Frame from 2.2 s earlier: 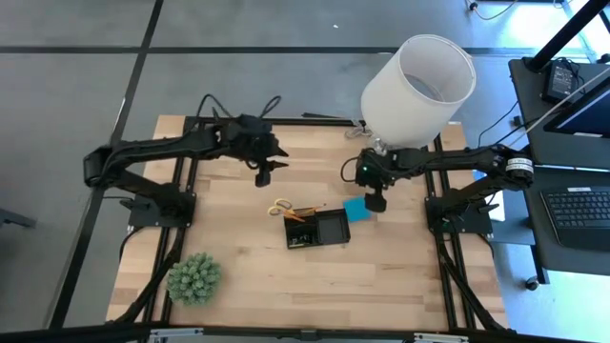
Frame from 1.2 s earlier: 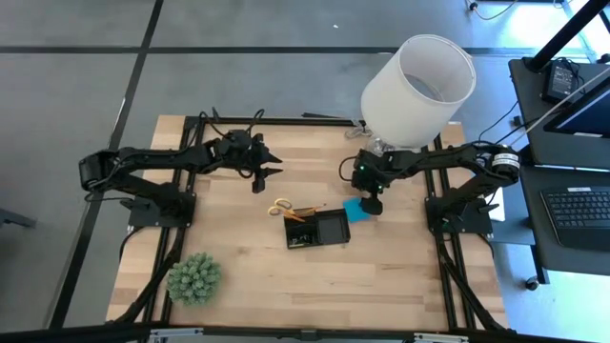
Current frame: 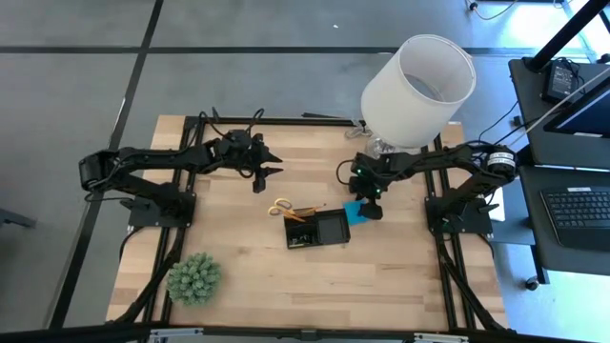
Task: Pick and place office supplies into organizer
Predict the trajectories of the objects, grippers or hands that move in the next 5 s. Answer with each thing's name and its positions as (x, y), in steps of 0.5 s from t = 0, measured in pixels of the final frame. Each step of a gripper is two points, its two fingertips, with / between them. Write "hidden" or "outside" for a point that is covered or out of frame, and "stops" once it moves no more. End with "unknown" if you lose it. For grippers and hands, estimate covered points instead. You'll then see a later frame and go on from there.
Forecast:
blue sticky note pad: (356, 212) (356, 213) (356, 214) (356, 216) (356, 220) (356, 226) (355, 232) (355, 242) (357, 256) (356, 264) (353, 264)
blue sticky note pad: (356, 212) (356, 214) (356, 215) (356, 216) (356, 220) (356, 226) (355, 232) (355, 242) (357, 256) (356, 264) (353, 265)
robot's left gripper: (283, 162)/(283, 170) (283, 162)/(283, 170) (283, 162)/(283, 170) (283, 162)/(284, 169) (296, 173)/(296, 181) (298, 197)/(297, 202) (297, 199)/(297, 203) (296, 220)/(295, 223) (304, 240)/(303, 244) (327, 260)/(324, 266) (328, 272)/(325, 276)
robot's right gripper: (360, 220)/(359, 206) (359, 217)/(359, 207) (359, 215)/(359, 209) (359, 212)/(359, 210) (360, 212)/(360, 212) (360, 220)/(360, 220) (361, 227)/(361, 227) (367, 238)/(367, 238) (370, 255)/(370, 255) (368, 258)/(368, 258) (363, 261)/(363, 261)

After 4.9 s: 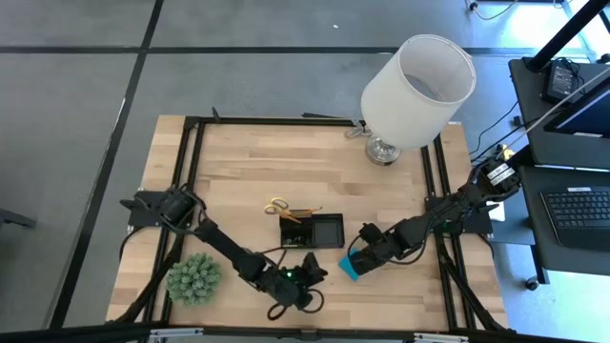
robot's left gripper: (328, 273)/(325, 278) (331, 269)/(327, 274) (336, 280)/(332, 284) (340, 277)/(334, 281) (342, 269)/(336, 273) (340, 269)/(334, 273) (340, 273)/(334, 279) (342, 268)/(337, 274) (342, 264)/(337, 269) stops

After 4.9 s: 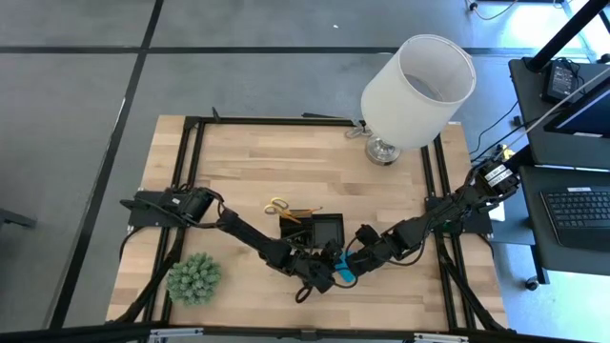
blue sticky note pad: (348, 266) (348, 266) (348, 266) (347, 263) (346, 260) (345, 253) (344, 226) (339, 222) (334, 223) (328, 224) (327, 226)
robot's left gripper: (338, 262)/(334, 266) (337, 264)/(337, 265) (337, 264)/(337, 264) (338, 263)/(338, 263) (341, 258)/(341, 258) (346, 257)/(346, 257) (335, 230)/(335, 230) (332, 225)/(332, 225) (326, 229)/(326, 229) (320, 226)/(320, 226) (320, 226)/(320, 226)
robot's right gripper: (358, 262)/(358, 262) (358, 262)/(358, 262) (355, 263)/(360, 259) (361, 249)/(369, 242) (363, 252)/(371, 245) (364, 251)/(371, 244) (369, 248)/(377, 241) (376, 244)/(384, 236) (385, 243)/(393, 236) stops

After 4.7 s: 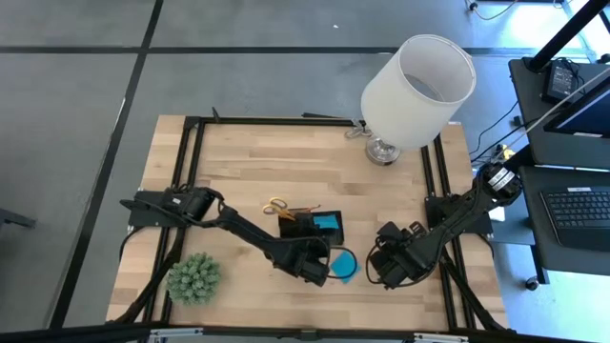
robot's left gripper: (319, 225)/(319, 226) (320, 226)/(320, 227) (321, 226)/(321, 231) (324, 232)/(324, 239) (325, 233)/(324, 240) (323, 245)/(320, 253) (327, 271)/(323, 278) (339, 271)/(335, 276) stops
robot's right gripper: (387, 245)/(395, 239) (385, 246)/(394, 240) (386, 248)/(394, 242) (385, 250)/(393, 244) (386, 250)/(394, 244) (383, 253)/(391, 246) (357, 264)/(364, 256) (358, 269)/(363, 260) (360, 252)/(365, 244) (358, 256)/(361, 250) (355, 255)/(358, 249)

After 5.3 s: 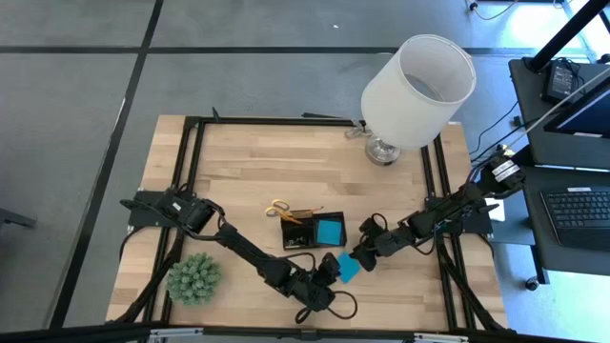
blue sticky note pad: (345, 267) (345, 267) (345, 267) (345, 267) (344, 269) (343, 271) (342, 272) (342, 269) (342, 261) (341, 234) (334, 228)
robot's left gripper: (341, 273)/(337, 278) (340, 270)/(335, 275) (341, 267)/(337, 272) (341, 268)/(337, 273) (341, 268)/(337, 273) (341, 268)/(337, 273) (341, 266)/(337, 271) (331, 268)/(327, 275) (313, 256)/(310, 264) (284, 225)/(283, 235) (279, 213)/(279, 222)
robot's right gripper: (350, 257)/(354, 251) (350, 263)/(353, 258) (345, 266)/(348, 260) (346, 267)/(348, 260) (344, 267)/(346, 260) (344, 268)/(346, 263) (345, 266)/(346, 266) (346, 272)/(346, 272) (346, 259)/(346, 259) (343, 228)/(343, 228) (336, 219)/(336, 219)

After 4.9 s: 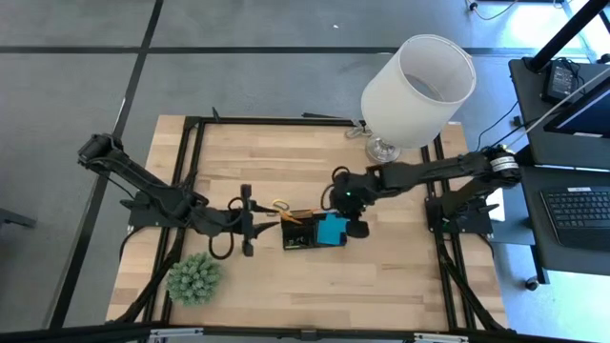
robot's left gripper: (279, 212)/(279, 222) (279, 210)/(279, 219) (281, 199)/(282, 208) (281, 195)/(283, 204) (282, 203)/(283, 212) (275, 195)/(275, 204) (247, 175)/(248, 183) (234, 173)/(235, 181) (235, 175)/(236, 183) stops
robot's right gripper: (336, 217)/(336, 216) (332, 226)/(332, 226) (332, 230)/(332, 229) (332, 231)/(331, 225) (341, 225)/(341, 217) (350, 217)/(348, 208) (368, 207)/(367, 198) (381, 205)/(379, 196) stops

